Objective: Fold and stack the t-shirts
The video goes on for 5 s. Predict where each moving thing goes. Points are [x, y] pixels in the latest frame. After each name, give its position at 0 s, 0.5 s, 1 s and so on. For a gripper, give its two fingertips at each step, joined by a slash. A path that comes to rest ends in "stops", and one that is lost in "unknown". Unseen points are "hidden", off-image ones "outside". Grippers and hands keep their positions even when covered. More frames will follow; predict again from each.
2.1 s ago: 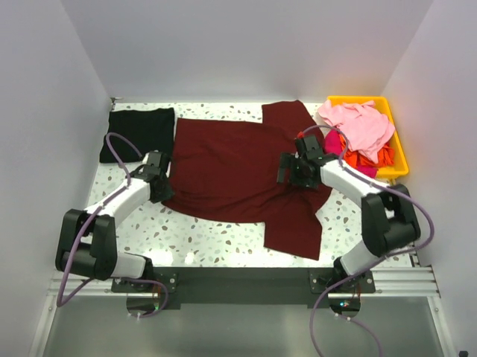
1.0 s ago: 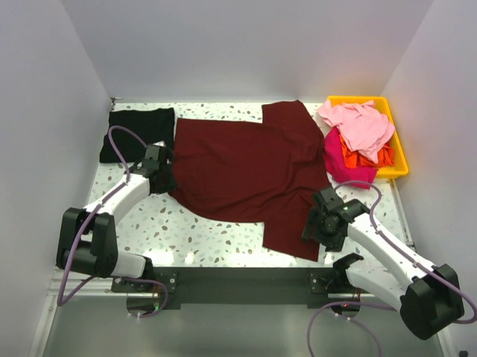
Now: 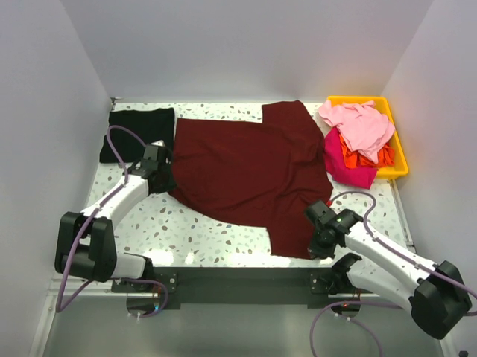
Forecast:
maroon t-shirt: [254, 176] [254, 176] [254, 175] [253, 170] [253, 162] [253, 157] stops
robot's left gripper: [172, 187]/[172, 187] [166, 186]/[166, 186] [167, 194]/[167, 194] [170, 192]/[170, 192] [172, 179]/[172, 179] [168, 172]/[168, 172] [170, 167]/[170, 167] [171, 166]/[172, 166] [155, 164]/[175, 156] [155, 186]/[170, 180] [163, 186]/[177, 181]
robot's right gripper: [312, 257]/[313, 257] [318, 251]/[318, 251] [323, 240]/[323, 240] [305, 199]/[306, 199] [306, 170]/[306, 170] [303, 155]/[303, 155] [304, 145]/[304, 145] [303, 144]/[303, 144] [300, 140]/[321, 144] [312, 174]/[330, 179] [323, 178]/[338, 183]

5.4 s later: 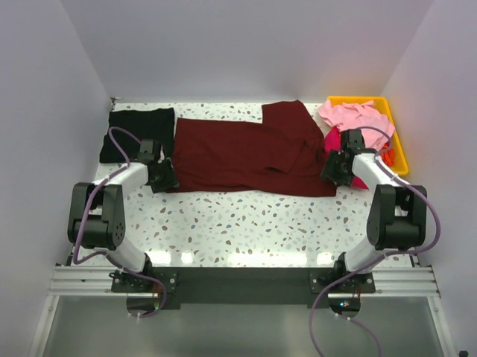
maroon t-shirt: [253, 153] [253, 153] [253, 155] [252, 158] [251, 162] [256, 167] [256, 167] [255, 169] [254, 178] [253, 186] [253, 186]
robot's left gripper: [167, 190]/[178, 186] [169, 189]/[173, 188] [170, 188]/[170, 188] [164, 191]/[164, 191] [159, 193]/[159, 193] [143, 202]/[165, 195] [182, 185]/[207, 182] [188, 194]/[211, 191] [182, 205]/[205, 200] [176, 212]/[200, 206] [180, 205]/[204, 200]
robot's right gripper: [323, 180]/[336, 184] [321, 184]/[333, 188] [327, 192]/[327, 192] [334, 196]/[334, 196] [336, 197]/[336, 197] [335, 192]/[351, 197] [308, 183]/[326, 186] [299, 195]/[314, 198] [299, 212]/[314, 217] [302, 213]/[317, 219] [287, 208]/[299, 212]

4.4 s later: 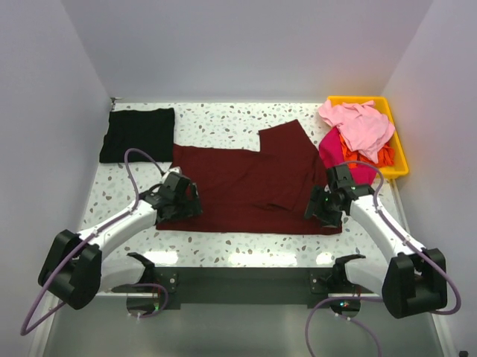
maroon t-shirt: [253, 186] [253, 186] [253, 186] [253, 186] [253, 186] [253, 186] [253, 186] [253, 189] [253, 197] [254, 208] [254, 208]
robot's left gripper: [175, 217]/[199, 211] [180, 206]/[204, 200] [179, 206]/[204, 200] [178, 206]/[203, 201] [176, 208]/[201, 202] [176, 208]/[201, 203] [183, 198]/[207, 194] [184, 203]/[207, 198] [180, 216]/[203, 209] [177, 210]/[201, 203] [185, 199]/[209, 195]
robot's right gripper: [303, 218]/[319, 224] [289, 209]/[302, 213] [284, 208]/[291, 209] [281, 196]/[282, 196] [270, 184]/[271, 184] [260, 177]/[272, 179] [270, 188]/[286, 190] [278, 199]/[295, 201] [281, 209]/[298, 213] [291, 209]/[312, 214] [304, 199]/[325, 206]

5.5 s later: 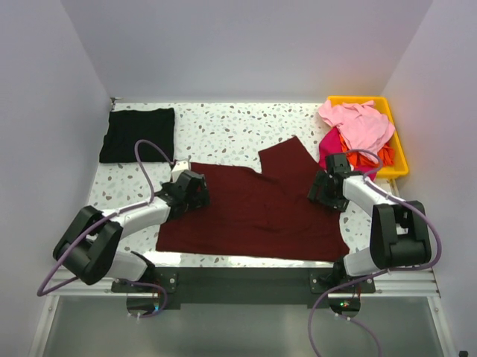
robot's left gripper: [181, 202]/[204, 197] [179, 204]/[202, 197] [177, 173]/[201, 166] [171, 177]/[195, 170] [171, 181]/[195, 174] [171, 182]/[195, 175] [167, 172]/[191, 165] [166, 166]/[181, 161] [168, 163]/[178, 159] [172, 160]/[173, 160] [172, 162]/[172, 162]
robot's right gripper: [312, 201]/[332, 209] [312, 203]/[334, 212] [310, 149]/[333, 156] [299, 132]/[316, 137] [295, 135]/[310, 138] [291, 139]/[299, 139] [296, 139]/[296, 139] [297, 144]/[297, 144] [296, 146]/[296, 146] [296, 146]/[296, 146] [303, 146]/[303, 146]

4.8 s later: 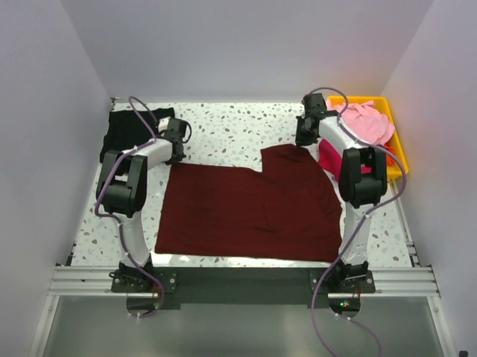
maroon t-shirt: [253, 210] [253, 211] [252, 215] [251, 221] [251, 223] stops
folded black t-shirt: [139, 135] [142, 139] [145, 145] [147, 149] [149, 154] [150, 159] [151, 163] [152, 165] [151, 161] [149, 152] [141, 135]
robot's left gripper: [173, 160]/[173, 160] [170, 166]/[170, 166] [165, 179]/[166, 179] [160, 183]/[161, 183] [158, 188]/[158, 188] [157, 195]/[157, 195] [156, 202]/[157, 202] [149, 209]/[170, 199] [153, 177]/[174, 168] [152, 163]/[170, 154] [148, 142]/[165, 131]
robot's right gripper: [298, 144]/[299, 144] [307, 159]/[307, 159] [316, 177]/[316, 177] [322, 194]/[322, 194] [326, 200]/[326, 200] [328, 203]/[328, 203] [329, 205]/[329, 205] [321, 204]/[338, 207] [319, 204]/[336, 207] [317, 202]/[335, 205] [311, 200]/[327, 203]

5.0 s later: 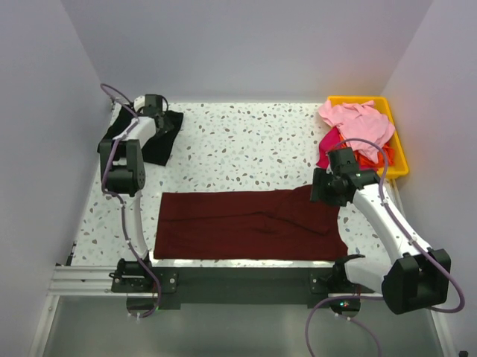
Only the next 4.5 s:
robot's left gripper: [148, 142]/[165, 131] [143, 141]/[160, 128] [163, 145]/[186, 136] [175, 195]/[199, 189] [172, 198]/[196, 192] [171, 198]/[195, 191] [170, 200]/[195, 194] [166, 203]/[190, 196] [160, 210]/[184, 203] [158, 212]/[182, 204]
robot's right gripper: [311, 200]/[327, 203] [307, 198]/[326, 200] [301, 195]/[320, 198] [284, 197]/[298, 198] [281, 199]/[290, 200] [285, 205]/[286, 206] [287, 207]/[287, 207] [284, 221]/[284, 221] [280, 234]/[292, 233] [278, 228]/[283, 228]

